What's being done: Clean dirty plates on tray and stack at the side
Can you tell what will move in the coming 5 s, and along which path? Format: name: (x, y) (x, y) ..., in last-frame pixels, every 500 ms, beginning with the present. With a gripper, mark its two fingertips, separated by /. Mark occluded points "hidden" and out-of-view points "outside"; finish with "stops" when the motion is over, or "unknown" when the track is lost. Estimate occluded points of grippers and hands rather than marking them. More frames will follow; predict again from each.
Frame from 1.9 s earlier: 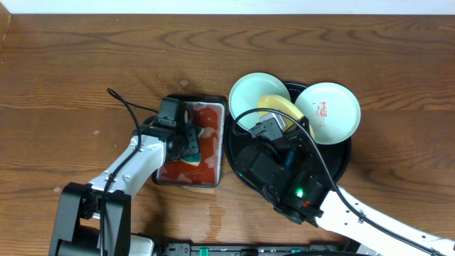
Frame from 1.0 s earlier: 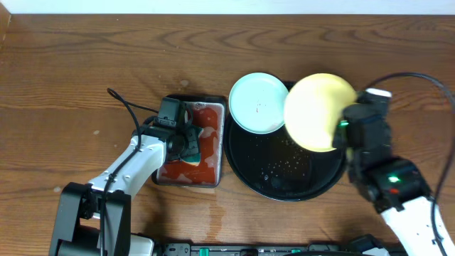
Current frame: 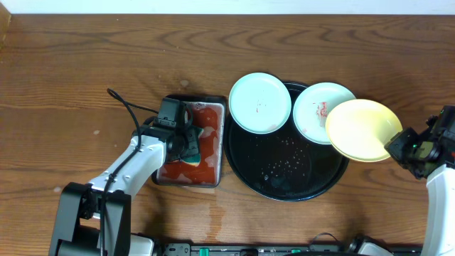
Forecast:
yellow plate: (363, 130) (389, 139) (394, 145) (397, 149) stops
pale green plate: (326, 113) (326, 113) (326, 113) (326, 113) (326, 116) (323, 125) (321, 133) (316, 140) (308, 146) (300, 152) (297, 154)
green and yellow sponge: (191, 146) (191, 146) (191, 146) (191, 146) (191, 146) (191, 146) (191, 146) (190, 140) (188, 131) (187, 122) (184, 112)
robot's left gripper: (192, 148)/(194, 147) (192, 148)/(194, 147) (192, 148)/(194, 147) (192, 148)/(194, 147) (192, 148)/(194, 147) (192, 148)/(194, 147) (192, 148)/(194, 147) (192, 148)/(194, 147) (190, 140)/(193, 140) (188, 128)/(191, 128) (187, 113)/(189, 113)
robot's right gripper: (395, 149)/(395, 149) (416, 162)/(416, 162) (424, 169)/(425, 170) (406, 132)/(416, 149) (356, 111)/(372, 117) (352, 119)/(355, 120) (356, 130)/(356, 130) (341, 145)/(341, 145) (329, 155)/(329, 155) stops

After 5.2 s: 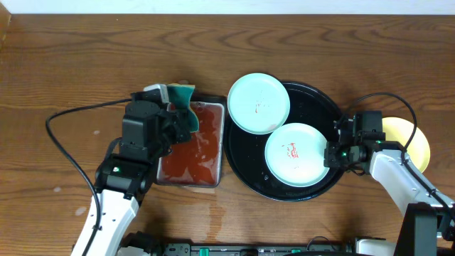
green and yellow sponge: (183, 108) (177, 105) (182, 105) (183, 106) (192, 113) (203, 130) (239, 127) (295, 142) (286, 147) (281, 147) (291, 129)
robot's left gripper: (185, 111)/(187, 111) (180, 108)/(181, 107) (184, 109)/(186, 108) (184, 109)/(186, 108) (190, 112)/(192, 111) (207, 133)/(208, 133) (242, 130)/(243, 130) (296, 147)/(298, 147) (292, 159)/(294, 159) (277, 153)/(279, 153) (291, 133)/(293, 134)

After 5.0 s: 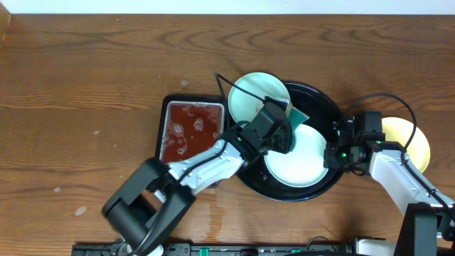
pale green plate: (296, 155) (296, 158) (296, 159) (296, 159) (296, 159) (294, 159) (293, 158) (296, 155) (311, 144) (309, 134) (293, 126)
green and yellow sponge: (291, 129) (297, 148) (294, 150) (294, 151) (294, 156) (279, 150) (243, 140) (204, 135) (188, 135) (188, 139) (188, 143)
robot's left gripper: (291, 133)/(293, 134) (295, 156)/(297, 157) (286, 170)/(288, 171) (295, 152)/(297, 152) (298, 167)/(300, 167) (274, 151)/(276, 151) (240, 149)/(242, 149) (195, 133)/(197, 133) (186, 136)/(188, 135) (187, 139)/(189, 139) (187, 145)/(189, 144)
robot's right gripper: (328, 158)/(328, 158) (327, 158)/(327, 158) (326, 158)/(326, 158) (326, 158)/(326, 158) (326, 158)/(326, 158) (325, 159)/(325, 159) (325, 158)/(325, 158) (325, 149)/(325, 149) (347, 140)/(347, 140) (345, 127)/(345, 127) (319, 116)/(319, 116)

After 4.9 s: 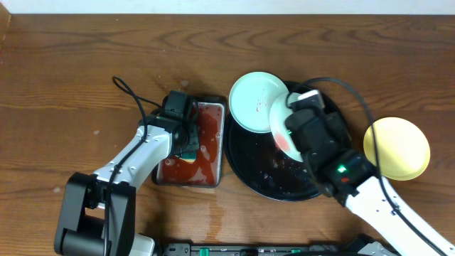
pale green plate: (296, 127) (284, 121) (285, 119) (286, 118) (287, 116) (312, 116) (352, 126) (384, 143) (397, 148) stops
robot's right gripper: (324, 116)/(324, 116) (301, 113)/(301, 113) (300, 111)/(300, 111) (301, 111)/(301, 111) (303, 108)/(303, 108) (344, 115)/(344, 115) (397, 140)/(397, 140) (414, 178)/(414, 178) (402, 143)/(408, 160) (328, 116)/(346, 121) (292, 97)/(307, 94)

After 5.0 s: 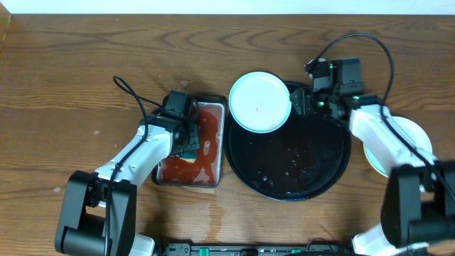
pale green plate: (260, 102) (260, 103) (259, 109) (268, 126) (279, 139) stops
green and yellow sponge: (188, 143) (188, 143) (188, 143) (188, 143) (188, 143) (189, 140) (188, 116) (188, 109) (181, 110) (179, 108) (179, 104)
robot's left gripper: (188, 144)/(190, 144) (188, 144)/(190, 144) (188, 144)/(190, 144) (188, 144)/(190, 144) (188, 144)/(190, 144) (189, 140)/(191, 140) (187, 118)/(190, 117) (191, 110)/(193, 110) (176, 119)/(178, 118) (180, 109)/(181, 109) (179, 105)/(181, 105)
robot's right gripper: (292, 97)/(307, 94) (287, 103)/(299, 102) (285, 106)/(288, 105) (298, 121)/(298, 121) (310, 138)/(310, 138) stops

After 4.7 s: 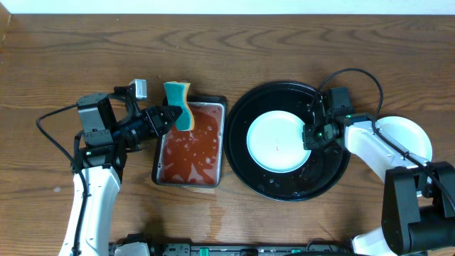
green and yellow sponge: (179, 106) (179, 103) (178, 101) (178, 102) (190, 122) (195, 128) (200, 125) (217, 129) (241, 132) (266, 135) (273, 124)
robot's left gripper: (180, 109)/(181, 109) (179, 104)/(180, 104) (179, 104)/(180, 104) (179, 106)/(180, 106) (191, 124)/(193, 124) (192, 124)/(195, 124) (198, 126)/(200, 126) (238, 122)/(240, 122) (281, 132)/(283, 133) (277, 143)/(279, 143) (270, 130)/(272, 130)

